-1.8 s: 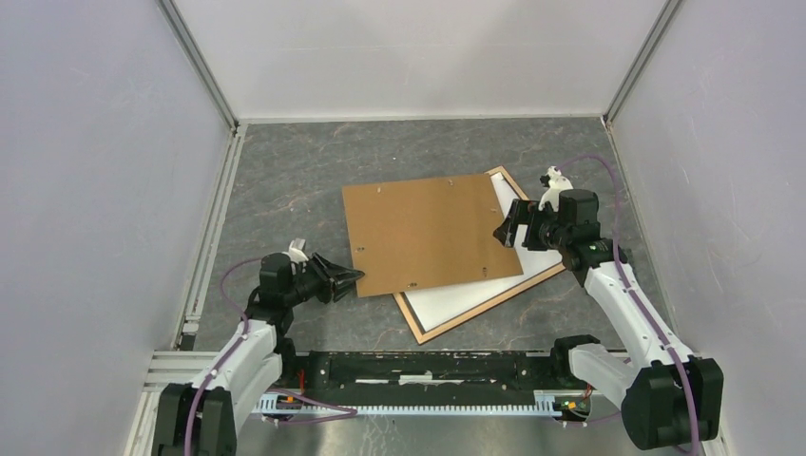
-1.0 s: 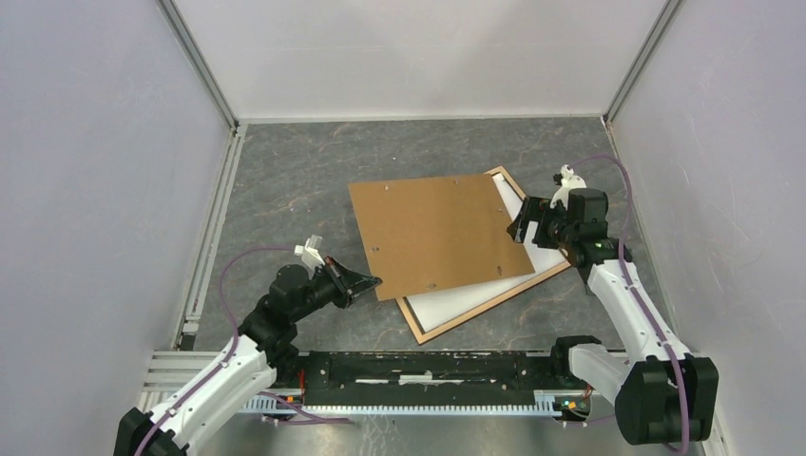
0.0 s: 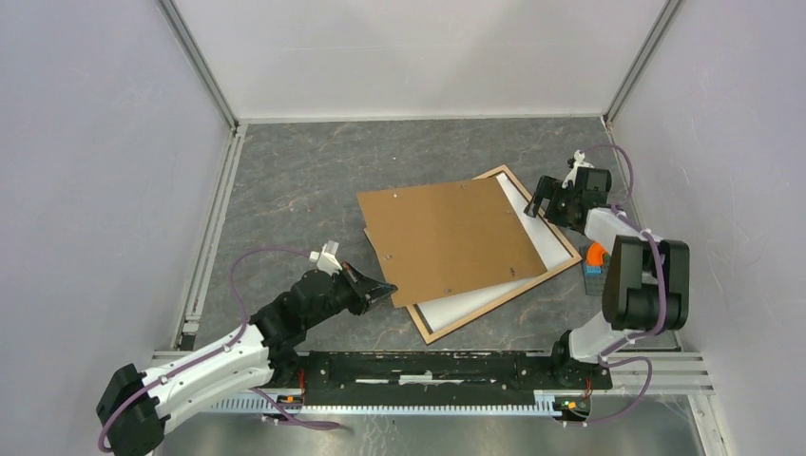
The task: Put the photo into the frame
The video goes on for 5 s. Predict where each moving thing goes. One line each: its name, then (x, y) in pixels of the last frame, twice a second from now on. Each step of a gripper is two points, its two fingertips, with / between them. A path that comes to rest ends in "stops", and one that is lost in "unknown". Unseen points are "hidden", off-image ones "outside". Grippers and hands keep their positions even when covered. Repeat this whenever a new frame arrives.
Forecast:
wooden picture frame: (470, 246) (468, 245) (465, 244) (463, 243) (455, 246) (452, 247) (452, 247) (452, 247) (452, 247) (445, 251) (442, 253)
robot's left gripper: (395, 286)/(395, 286) (398, 287)/(398, 287) (405, 296)/(405, 296) (416, 303)/(416, 303) (404, 307)/(417, 297) (393, 310)/(420, 292) (367, 272)/(399, 261) (347, 253)/(376, 242) (360, 269)/(374, 264) (359, 247)/(359, 247) (356, 246)/(356, 246)
robot's right gripper: (528, 210)/(557, 219) (522, 207)/(544, 218) (528, 207)/(546, 218) (527, 209)/(544, 220) (521, 213)/(538, 224) (518, 217)/(535, 227) (520, 223)/(543, 233) (521, 227)/(550, 232) (521, 231)/(550, 236) (509, 236)/(539, 237) (510, 238)/(533, 237)

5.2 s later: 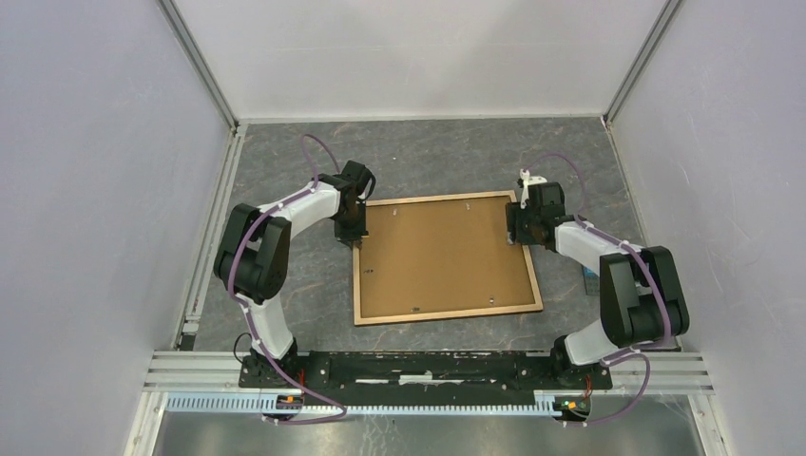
brown backing board: (441, 253) (441, 253) (441, 253) (441, 253) (435, 251) (418, 244) (416, 244) (416, 244) (414, 248) (414, 265) (416, 266)
wooden picture frame: (441, 253) (441, 253) (441, 253) (441, 253) (435, 251) (418, 244) (416, 244) (416, 244) (414, 248) (414, 265) (416, 266)
robot's left gripper: (356, 246)/(356, 246) (356, 246)/(356, 246) (356, 246)/(356, 246) (356, 246)/(356, 246) (350, 255)/(350, 255) (330, 297)/(350, 277) (332, 220)/(364, 209) (356, 211)/(382, 213) (359, 219)/(368, 220) (349, 252)/(357, 251) (352, 254)/(360, 252)
robot's right gripper: (510, 237)/(531, 235) (515, 229)/(524, 229) (512, 230)/(527, 230) (517, 231)/(524, 231) (497, 218)/(518, 220) (491, 193)/(526, 191) (498, 231)/(532, 226) (497, 240)/(530, 233) (493, 245)/(526, 243) (478, 245)/(507, 250) (482, 246)/(502, 246)

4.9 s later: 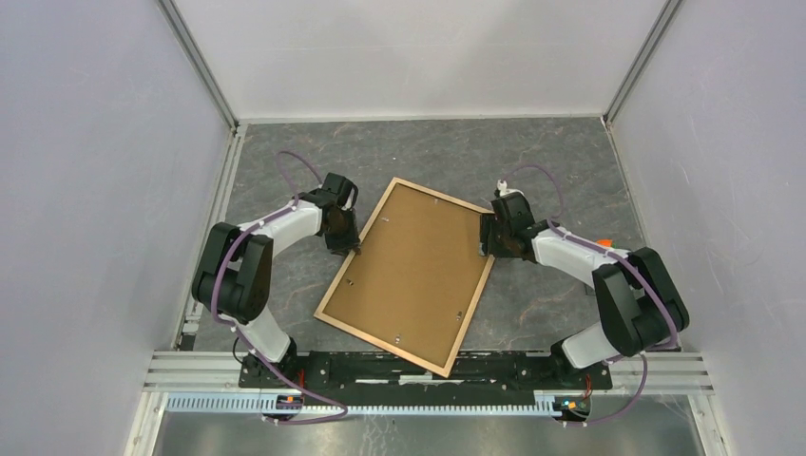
brown backing board: (416, 266) (417, 266) (418, 260) (432, 239) (438, 229) stops
wooden picture frame: (416, 266) (417, 266) (418, 260) (432, 239) (438, 229) stops
robot's left gripper: (351, 254)/(360, 252) (353, 255)/(361, 252) (353, 254)/(361, 250) (369, 250)/(375, 245) (376, 251)/(381, 245) stops
robot's right gripper: (482, 249)/(504, 250) (486, 243)/(501, 243) (492, 233)/(496, 233) (466, 201)/(487, 204) (465, 179)/(493, 183) (474, 181)/(495, 186) (478, 181)/(498, 187) (483, 182)/(496, 185) (478, 179)/(500, 183) (489, 214)/(520, 207) (498, 244)/(524, 241)

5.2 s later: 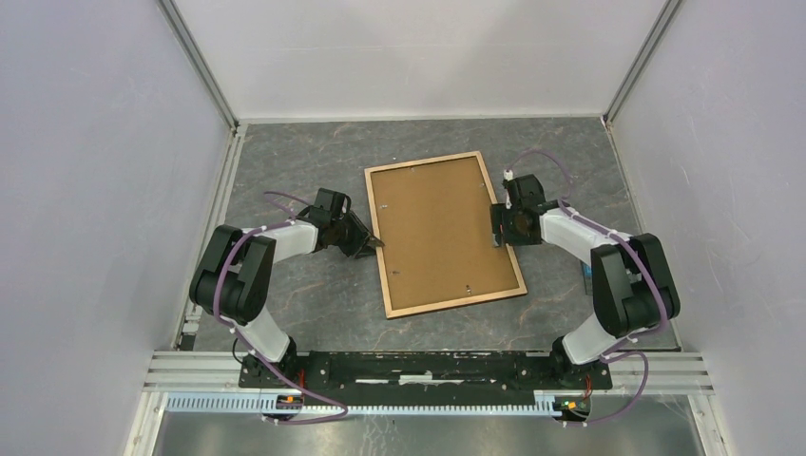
robot's left gripper: (376, 251)/(381, 246) (376, 251)/(381, 245) (376, 251)/(381, 246) (376, 251)/(381, 246) (374, 260)/(376, 254) (353, 280)/(355, 272) (347, 199)/(374, 184) (365, 176)/(389, 181) (369, 180)/(381, 183) (353, 203)/(364, 204) (337, 250)/(346, 248)
robot's right gripper: (497, 243)/(522, 242) (498, 242)/(512, 242) (503, 242)/(509, 242) (504, 242)/(510, 243) (476, 224)/(507, 221) (485, 250)/(516, 254) (499, 280)/(528, 292) (501, 273)/(530, 285) (500, 276)/(529, 285) (500, 271)/(529, 280) (505, 252)/(534, 256)

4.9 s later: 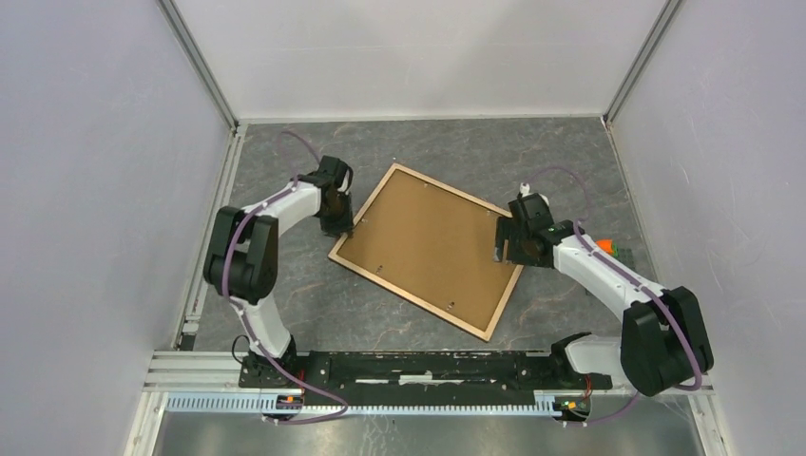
brown backing board: (436, 243) (433, 240) (432, 238) (431, 236) (431, 236) (429, 238) (424, 241) (420, 245) stops
wooden picture frame: (436, 243) (433, 240) (432, 238) (431, 236) (431, 236) (429, 238) (424, 241) (420, 245) stops
robot's left gripper: (340, 238)/(350, 236) (339, 263)/(347, 258) (339, 263)/(346, 259) (339, 264)/(346, 259) (339, 264)/(346, 259) (339, 264)/(346, 260) (340, 274)/(346, 269) (337, 303)/(358, 282) (347, 187)/(377, 183) (381, 168)/(402, 184) (398, 183)/(412, 197)
robot's right gripper: (499, 257)/(529, 260) (501, 254)/(527, 256) (504, 235)/(519, 234) (502, 225)/(517, 225) (506, 223)/(515, 225) (508, 226)/(516, 228) (500, 223)/(515, 228) (465, 199)/(493, 198) (477, 195)/(510, 184) (480, 215)/(511, 197) (482, 237)/(511, 219)

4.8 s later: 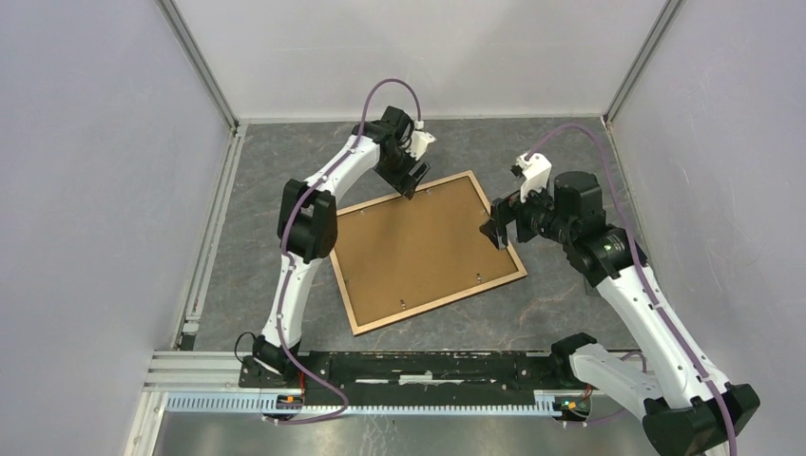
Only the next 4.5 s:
brown backing board: (418, 246) (418, 246) (418, 246) (408, 254) (416, 257) stops
wooden picture frame: (418, 246) (418, 246) (418, 246) (408, 254) (416, 257) stops
robot's left gripper: (393, 182)/(411, 197) (400, 185)/(409, 194) (400, 191)/(405, 196) (379, 204)/(384, 206) (354, 234)/(360, 233) (363, 236)/(368, 232) (363, 235)/(367, 231) (363, 234)/(367, 231) (362, 234)/(365, 231) (358, 237)/(360, 235)
robot's right gripper: (481, 226)/(511, 207) (482, 240)/(512, 223) (491, 235)/(524, 225) (498, 226)/(534, 226) (481, 246)/(512, 245) (470, 235)/(498, 231) (491, 231)/(517, 229) (487, 240)/(510, 238) (489, 239)/(505, 238) (485, 235)/(496, 238)

